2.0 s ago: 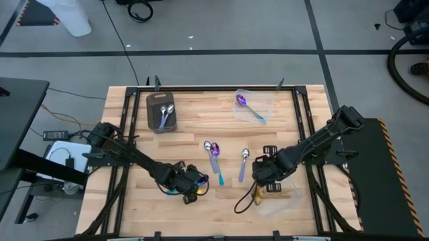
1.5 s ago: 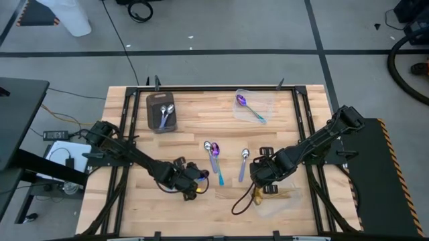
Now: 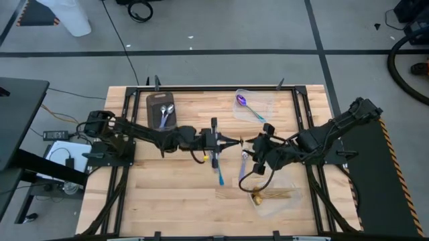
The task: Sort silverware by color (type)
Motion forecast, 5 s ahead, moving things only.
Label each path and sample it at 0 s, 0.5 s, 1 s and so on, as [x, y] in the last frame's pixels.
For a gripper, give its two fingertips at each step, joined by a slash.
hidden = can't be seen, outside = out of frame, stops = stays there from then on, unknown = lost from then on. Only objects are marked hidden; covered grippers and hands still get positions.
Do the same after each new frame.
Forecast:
iridescent spoon with blue handle: [241, 143] [241, 147] [239, 151] [237, 155] [238, 154] [238, 154] [238, 151] [239, 147] [242, 136] [244, 118] [250, 103]
robot's left gripper: [238, 143]/[238, 144] [238, 145]/[238, 146] [238, 150]/[238, 151] [237, 153]/[237, 154] [237, 153]/[237, 154] [237, 153]/[237, 154] [238, 148]/[238, 149] [238, 144]/[238, 146] [233, 135]/[233, 142] [219, 140]/[219, 147] [220, 140]/[220, 147]
robot's right gripper: [244, 150]/[246, 142] [242, 151]/[244, 143] [234, 152]/[237, 143] [229, 150]/[232, 141] [226, 153]/[229, 140] [227, 152]/[229, 144] [230, 148]/[230, 147] [233, 148]/[233, 147] [241, 138]/[241, 136] [243, 121]/[244, 120] [251, 105]/[251, 104]

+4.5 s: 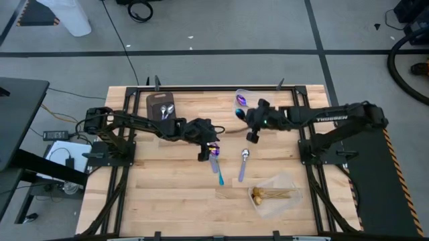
iridescent spoon with blue handle: [244, 118] [250, 103] [255, 102] [255, 107] stops
robot's left gripper: [219, 140]/[219, 147] [220, 140]/[220, 147] [220, 140]/[220, 147] [220, 140]/[220, 147] [218, 143]/[218, 150] [215, 150]/[213, 156] [215, 153]/[213, 160] [216, 138]/[215, 144] [214, 139]/[214, 145] [215, 147]/[215, 151] [216, 145]/[216, 146]
robot's right gripper: [243, 121]/[244, 120] [251, 105]/[251, 104] [256, 107]/[256, 106] [256, 112]/[258, 110] [256, 105]/[258, 102] [245, 113]/[246, 110] [235, 135]/[236, 130] [236, 135]/[237, 131] [237, 138]/[238, 133] stops

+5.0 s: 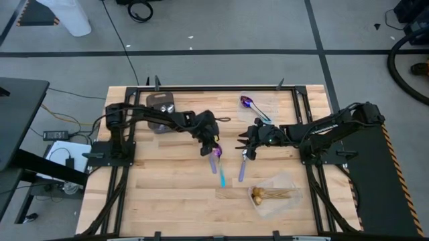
iridescent purple spoon with teal handle: [220, 163] [237, 144] [243, 137] [244, 135] [243, 134] [245, 128] [253, 109] [254, 107] stops
silver spoon with lavender handle: [243, 165] [246, 165] [256, 156] stops
robot's left gripper: [216, 145]/[216, 146] [228, 128]/[228, 129] [231, 123]/[231, 124] [232, 121]/[232, 122] [228, 123]/[229, 125] [211, 132]/[212, 136] [207, 134]/[208, 138] [209, 138]/[209, 141] [208, 142]/[208, 146] stops
robot's right gripper: [238, 140]/[239, 136] [237, 140]/[239, 135] [239, 139]/[241, 133] [240, 136]/[241, 133] [242, 135]/[242, 135] [245, 130]/[245, 130] [254, 113]/[254, 113] [257, 106]/[257, 106] [258, 110]/[258, 110] stops

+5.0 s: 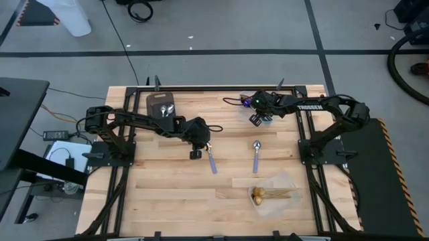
silver spoon with lavender handle: [210, 157] [210, 157] [210, 157] [210, 157] [210, 157] [210, 157] [205, 157] [200, 157] [197, 157] [198, 159] [198, 160]
robot's left gripper: [208, 142]/[208, 146] [208, 142]/[208, 146] [211, 150]/[209, 153] [212, 157]/[210, 160] [212, 150]/[209, 156] [219, 151]/[217, 158] [210, 156]/[208, 162] [198, 160]/[200, 167] [194, 160]/[198, 165] [192, 167]/[194, 169] [191, 165]/[192, 167]
robot's right gripper: [258, 110]/[258, 110] [258, 111]/[259, 109] [253, 111]/[255, 108] [238, 130]/[239, 127] [239, 133]/[241, 130] [240, 133]/[241, 129] [240, 133]/[241, 130] [238, 139]/[239, 136] [237, 147]/[238, 143] [236, 150]/[236, 147] [236, 151]/[236, 148]

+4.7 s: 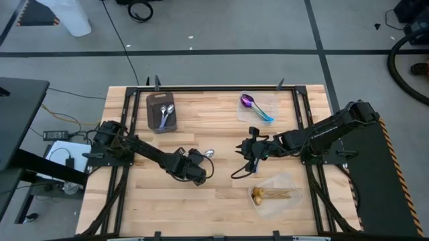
silver spoon with lavender handle: [199, 160] [198, 160] [199, 160] [204, 161] [209, 162] [212, 162] [211, 162] [209, 161] [203, 159] stops
robot's left gripper: [192, 166]/[193, 168] [192, 164]/[193, 166] [191, 163]/[193, 165] [187, 158]/[188, 159] [191, 156]/[192, 157] [205, 160]/[210, 166] [209, 159]/[213, 165] [201, 162]/[202, 164] stops

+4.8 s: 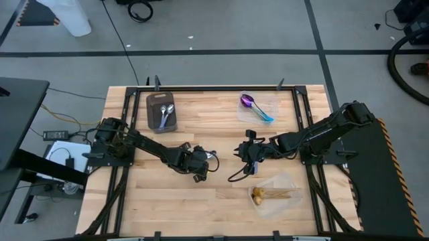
silver spoon with lavender handle: [202, 159] [201, 158] [201, 158] [200, 157] [199, 155] [198, 154] [190, 146] [180, 133] [174, 125] stops
robot's left gripper: [199, 160]/[200, 162] [199, 160]/[200, 162] [197, 158]/[198, 160] [196, 157]/[197, 159] [196, 155]/[197, 157] [195, 154]/[196, 156] [186, 147]/[187, 149] [177, 134]/[178, 136] [170, 125]/[172, 127] stops
robot's right gripper: [234, 154]/[234, 151] [237, 139]/[238, 136] [239, 137]/[240, 134] [238, 139]/[239, 136] stops

